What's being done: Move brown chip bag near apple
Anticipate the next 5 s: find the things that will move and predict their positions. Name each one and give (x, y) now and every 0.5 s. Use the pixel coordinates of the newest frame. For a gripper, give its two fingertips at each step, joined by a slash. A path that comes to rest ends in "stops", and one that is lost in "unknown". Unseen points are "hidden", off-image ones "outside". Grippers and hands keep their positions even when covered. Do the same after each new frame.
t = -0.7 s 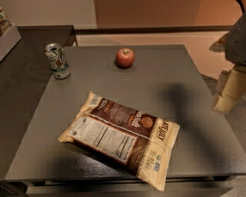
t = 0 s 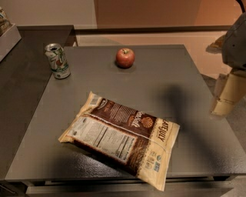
brown chip bag: (122, 137) (122, 137) (122, 137) (122, 137) (122, 137) (122, 137) (122, 137) (122, 136) (123, 135) (125, 131) (126, 122)
robot gripper: (215, 116)/(207, 50) (194, 131)/(185, 59) (170, 145)/(164, 73) (147, 157)/(147, 87) (133, 163)/(136, 99) (126, 163)/(131, 105) (122, 161)/(129, 108) (121, 157)/(128, 110) (121, 154)/(129, 113) (123, 146)/(129, 117) (127, 127)/(131, 111)

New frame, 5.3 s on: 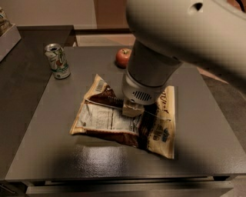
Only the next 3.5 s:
brown chip bag: (126, 117) (126, 104) (126, 90) (125, 82) (123, 78) (126, 76) (130, 78) (131, 80)
robot gripper: (130, 115)/(133, 104) (129, 102)/(131, 91) (129, 90)/(130, 78) (127, 82)/(127, 71) (126, 77)/(124, 67) (129, 75)/(127, 66) (134, 79)/(131, 63) (138, 83)/(134, 61)

